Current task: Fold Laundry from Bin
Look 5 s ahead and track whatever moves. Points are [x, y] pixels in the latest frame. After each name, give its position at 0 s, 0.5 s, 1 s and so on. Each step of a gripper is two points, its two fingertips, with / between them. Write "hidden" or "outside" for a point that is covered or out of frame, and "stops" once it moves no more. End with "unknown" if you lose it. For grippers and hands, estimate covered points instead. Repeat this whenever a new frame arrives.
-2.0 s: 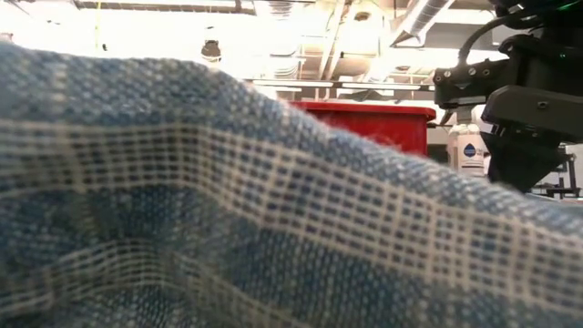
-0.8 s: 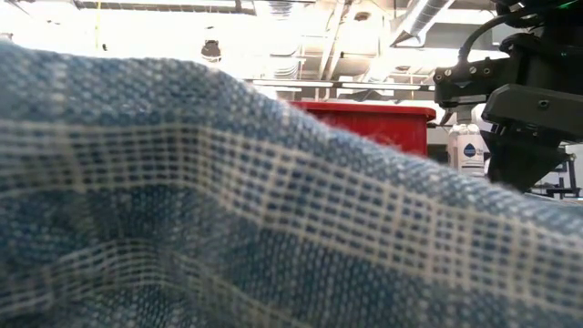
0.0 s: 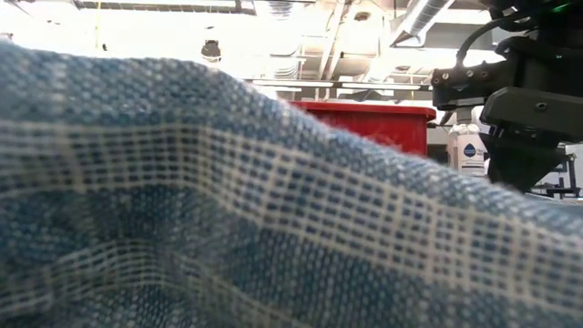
blue plaid cloth: [260, 217] [246, 213] [241, 211] [241, 211] [241, 211] [241, 211] [241, 211] [241, 211] [247, 217] [251, 221] [251, 221]
robot's left gripper: outside outside outside [80, 124]/[80, 124] [209, 98]/[209, 98] [224, 114]/[224, 114] [175, 148]/[175, 148] [165, 179]/[165, 179] [127, 207]/[127, 207] [132, 189]/[132, 189] [154, 51]/[154, 51]
robot's right gripper: [481, 227]/[481, 226] [480, 227]/[480, 226] [467, 207]/[467, 207] [545, 199]/[545, 199] outside outside outside [544, 169]/[544, 170] [541, 173]/[542, 174] [466, 182]/[467, 182] [546, 184]/[546, 184]

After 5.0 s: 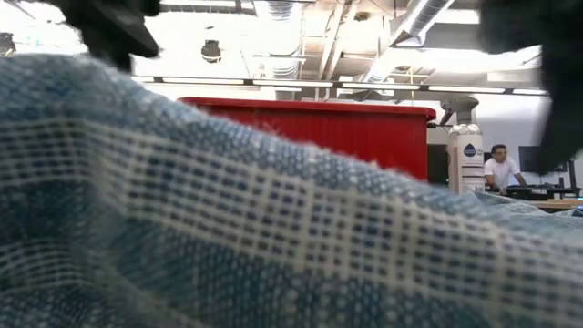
blue plaid cloth: [251, 221] [251, 221] [264, 233] [278, 244] [291, 255] stops
robot's left gripper: [154, 51]/[154, 51] outside outside outside outside outside outside outside outside [262, 14]/[266, 3] [263, 118]/[267, 111]
robot's right gripper: [546, 184]/[546, 184] outside outside outside [433, 150]/[434, 150] [427, 204]/[427, 204] [435, 221]/[436, 221] [440, 180]/[441, 180] [517, 123]/[519, 124] outside [558, 200]/outside

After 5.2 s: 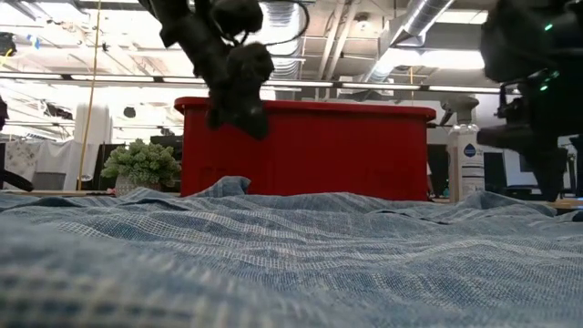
blue plaid cloth: [291, 253] [291, 253] [291, 253] [293, 253] [290, 254] [286, 253] [280, 251] [275, 249] stops
robot's left gripper: [262, 139]/[266, 134] [243, 183]/[247, 180] [238, 191]/[241, 189] [231, 208]/[234, 208] [232, 221]/[236, 220] [217, 223]/[220, 223] [213, 221]/[216, 222] [213, 221]/[216, 221] stops
robot's right gripper: [552, 210]/outside [561, 232]/outside [573, 235]/[574, 235] outside outside outside [557, 202]/[573, 199] [517, 208]/[534, 204] [463, 209]/[488, 207] [444, 214]/[466, 213] [446, 215]/[467, 214]

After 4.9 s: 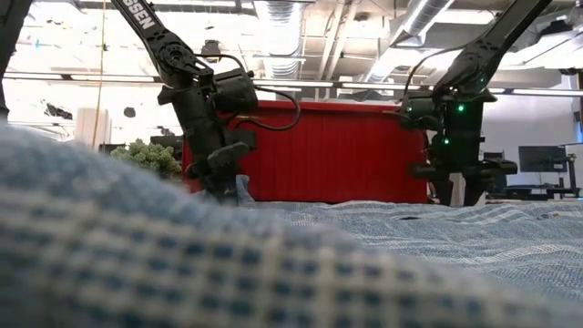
robot's right gripper: [444, 219]/[466, 218] [451, 212]/[472, 211] [449, 220]/[470, 219] [464, 216]/[465, 216] [460, 193]/[461, 193] [473, 191]/[476, 190] [438, 204]/[438, 204] [459, 209]/[459, 209] [446, 193]/[447, 193] [448, 204]/[466, 201] [449, 213]/[469, 211]

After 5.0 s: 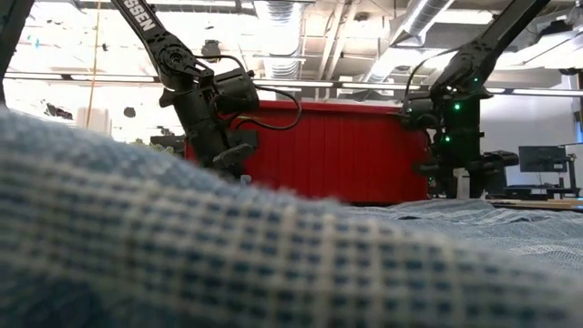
robot's right gripper: [449, 213]/[469, 211] [443, 211]/[460, 210] [449, 219]/[468, 216] [451, 203]/[472, 201] [445, 220]/[465, 218] [448, 207]/[465, 205] [449, 220]/[468, 218] [466, 212]/[467, 212] [466, 204]/[471, 203] [446, 200]/[455, 199] [456, 206]/[476, 205]

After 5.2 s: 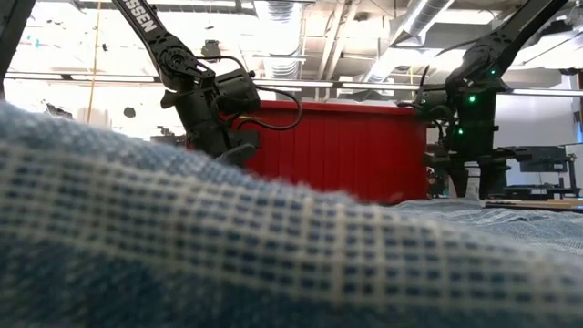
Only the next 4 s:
robot's left gripper: [226, 216]/[230, 217] [226, 217]/[230, 217] [226, 217]/[230, 217] [226, 217]/[230, 217] [226, 217]/[230, 217] [228, 216]/[232, 216] [226, 216]/[230, 216] [261, 181]/[265, 176] [218, 98]/[219, 93]
robot's right gripper: [458, 207]/[480, 206] [454, 210]/[475, 211] [456, 215]/[466, 215] [459, 204]/[461, 204] [463, 192]/[475, 192] [449, 208]/[452, 208] [486, 197]/[490, 197] [443, 146]/[444, 147] [465, 108]/[465, 109]

